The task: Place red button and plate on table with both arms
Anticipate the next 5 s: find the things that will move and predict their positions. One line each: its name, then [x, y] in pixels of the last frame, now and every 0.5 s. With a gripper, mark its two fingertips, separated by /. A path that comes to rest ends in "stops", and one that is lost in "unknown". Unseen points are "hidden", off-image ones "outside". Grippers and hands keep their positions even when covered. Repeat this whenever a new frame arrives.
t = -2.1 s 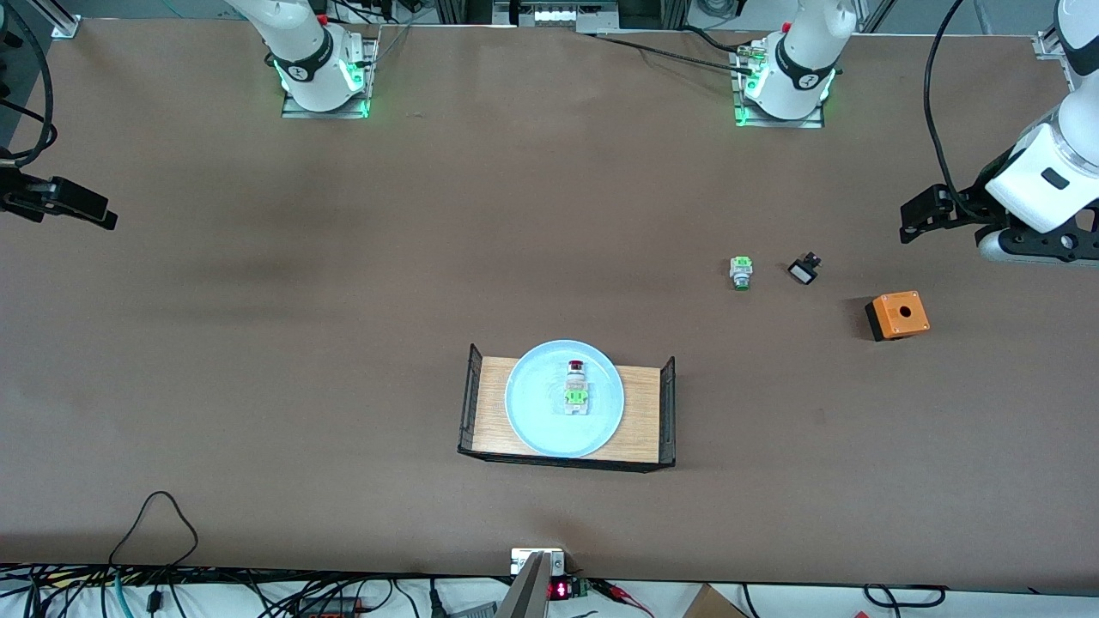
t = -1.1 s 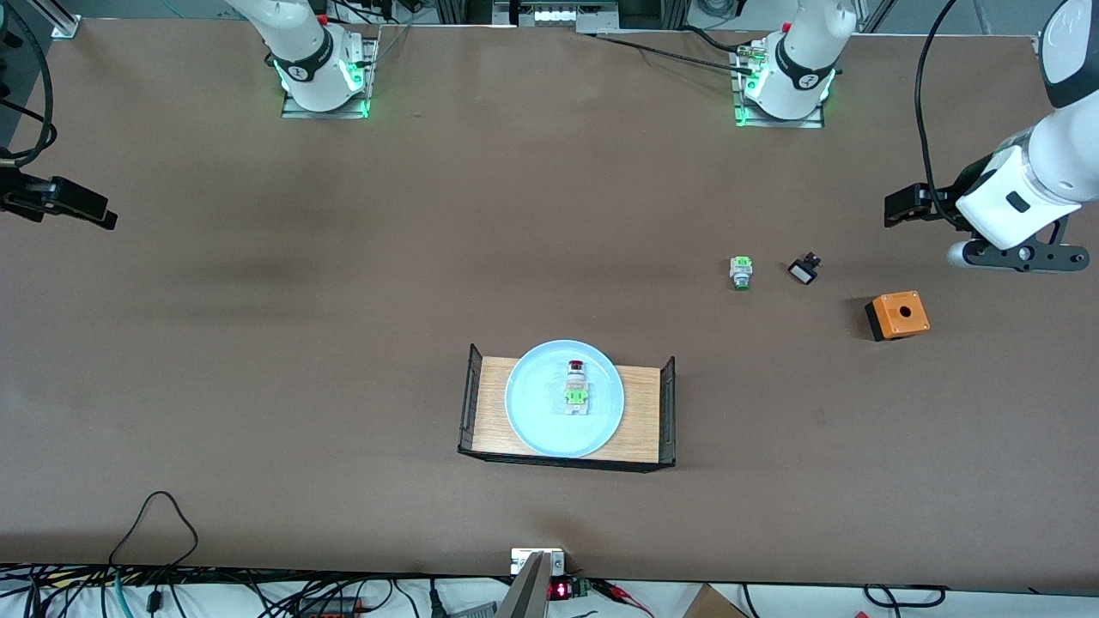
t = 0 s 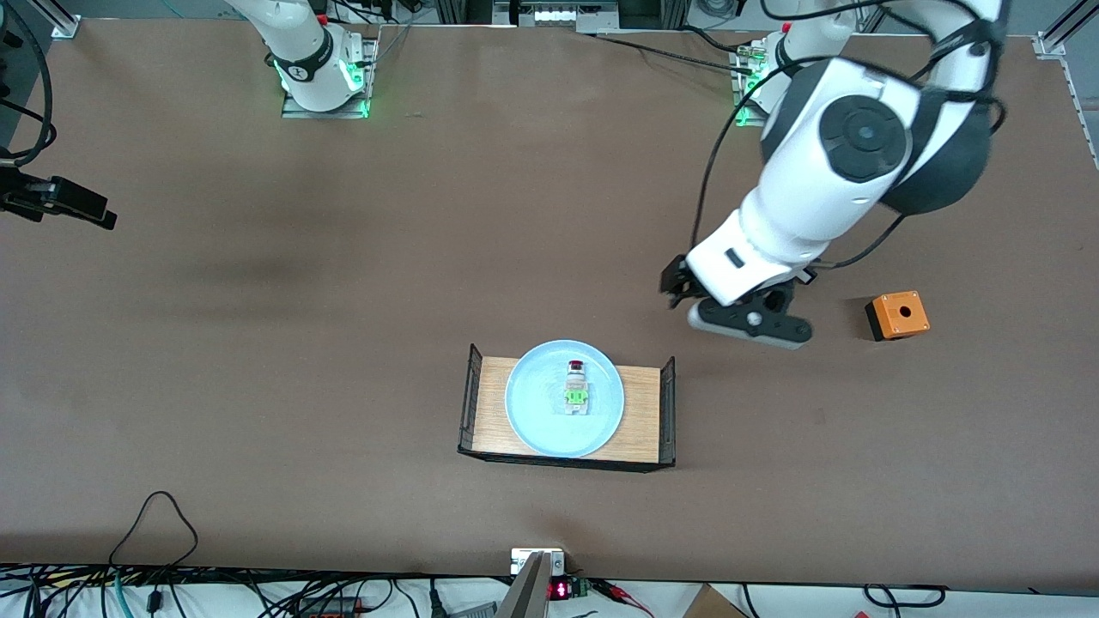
red push button with white and green body: [575, 388] [575, 388] [575, 388] [575, 388] [575, 388] [575, 388] [575, 388] [582, 381] [631, 339] hidden hidden
robot's left gripper: [676, 301]/[737, 314] [597, 361]/[656, 377] [563, 368]/[622, 376] [551, 385]/[606, 388] [546, 385]/[601, 387] [548, 393]/[589, 395] [559, 398]/[585, 399] [564, 391]/[590, 392] [617, 347]/[645, 349] [724, 343]/[752, 351] [780, 342]/[805, 352]

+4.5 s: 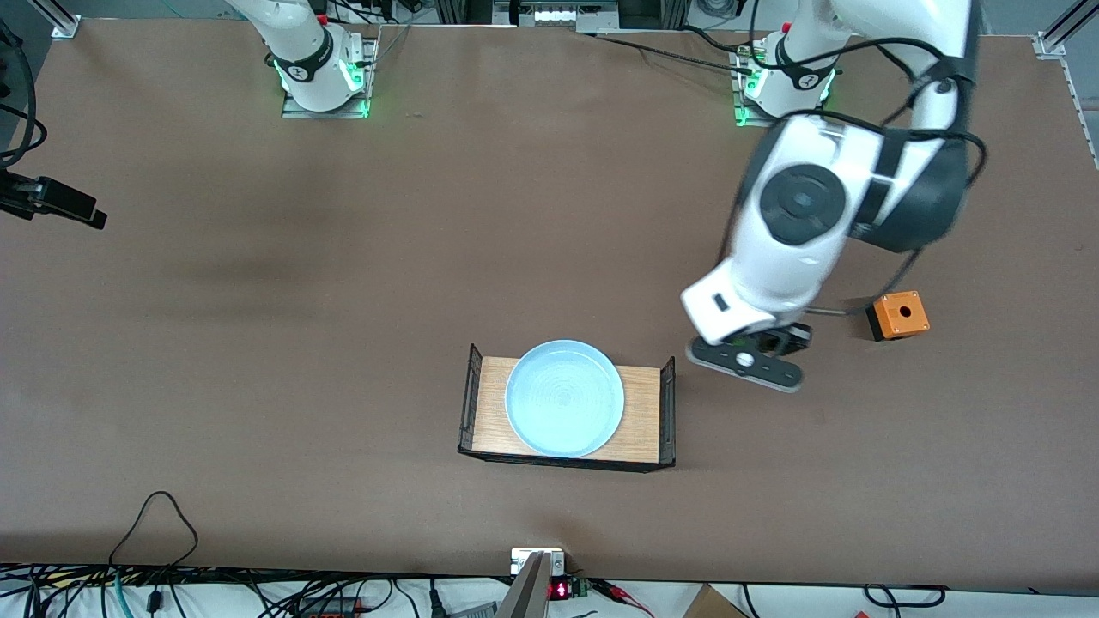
robot's left gripper: [728, 343]/[755, 352] [781, 342]/[806, 352] [810, 356]/[832, 368] [810, 355]/[829, 368] [809, 355]/[831, 370] [799, 352]/[841, 381] [836, 318]/[889, 344] [859, 289]/[923, 301] [924, 256]/[995, 262] [917, 227]/[987, 233] [909, 225]/[978, 233]
robot's right gripper: [35, 213]/[101, 222] [46, 216]/[110, 224] [125, 209]/[178, 229] [259, 192]/[311, 221] [365, 220]/[407, 257] [444, 259]/[473, 302] [492, 284]/[517, 326] [510, 303]/[530, 346] [515, 317]/[532, 360] [516, 328]/[533, 369] [518, 335]/[534, 376]

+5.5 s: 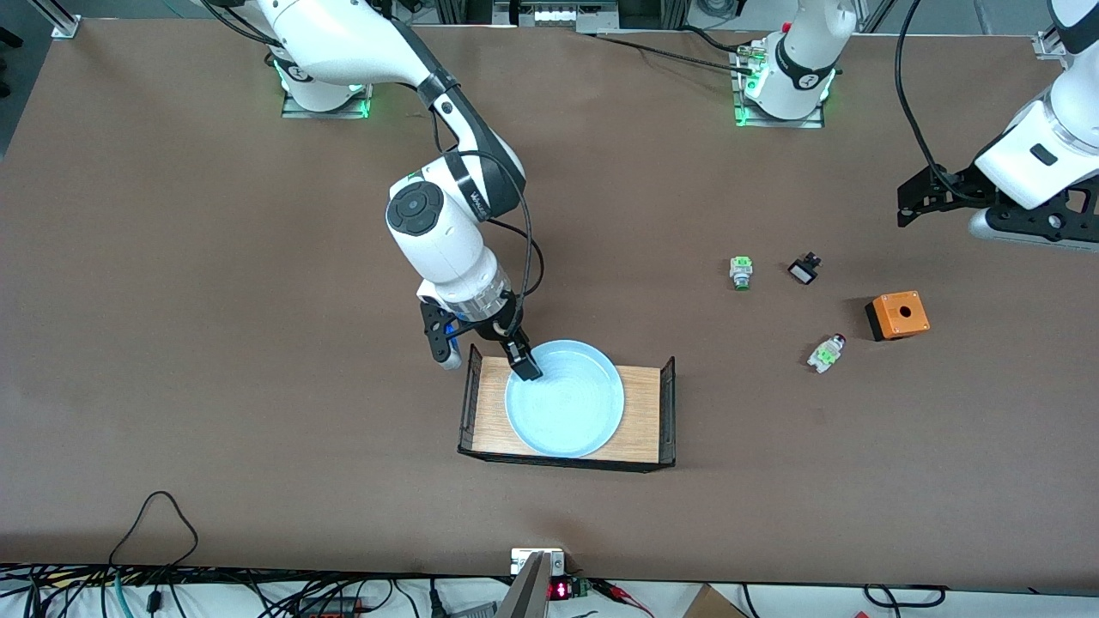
light blue plate: [565, 398] [565, 398] [562, 400] [563, 400] [568, 391] [520, 372] [425, 348] [337, 322] [289, 300] [267, 294] [269, 286]
robot's right gripper: [523, 344]/[535, 377] [530, 356]/[534, 366] [536, 357]/[537, 358] [538, 357]/[539, 358] [548, 347]/[549, 348] [495, 325]/[496, 326] [369, 300]/[370, 301] [278, 289]/[280, 290] [232, 277]/[234, 278] [208, 287]/[209, 287] [227, 281]/[228, 281]

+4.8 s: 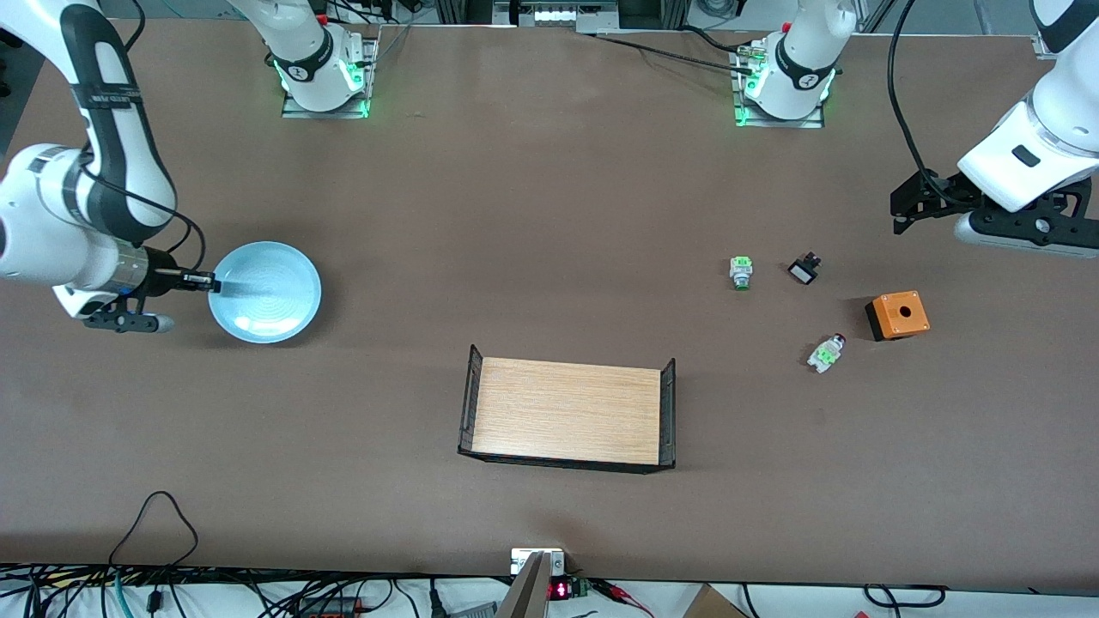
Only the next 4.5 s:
light blue plate: [264, 292] [276, 276] stops
robot's right gripper: [215, 286]/[216, 286] [236, 274]/[237, 274] [229, 274]/[238, 273] [207, 286]/[247, 286] [195, 292]/[244, 295] [119, 288]/[178, 292] [37, 250]/[103, 260] [34, 239]/[101, 247] [50, 224]/[116, 231] [53, 226]/[118, 233]

